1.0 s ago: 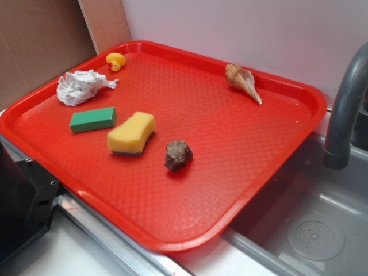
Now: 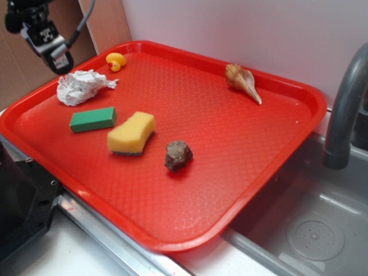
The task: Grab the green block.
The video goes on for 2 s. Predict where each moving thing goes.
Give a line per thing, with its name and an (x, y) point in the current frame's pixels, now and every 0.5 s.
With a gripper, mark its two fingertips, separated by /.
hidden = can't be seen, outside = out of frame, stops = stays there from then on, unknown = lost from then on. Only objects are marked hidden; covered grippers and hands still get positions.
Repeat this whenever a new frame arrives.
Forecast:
green block: (93, 120) (93, 120) (93, 121) (61, 79) (28, 36)
robot's right gripper: (60, 54)/(74, 68) (91, 85)/(98, 107) (100, 114)/(103, 139) (99, 118)/(103, 138) (50, 62)/(70, 74)

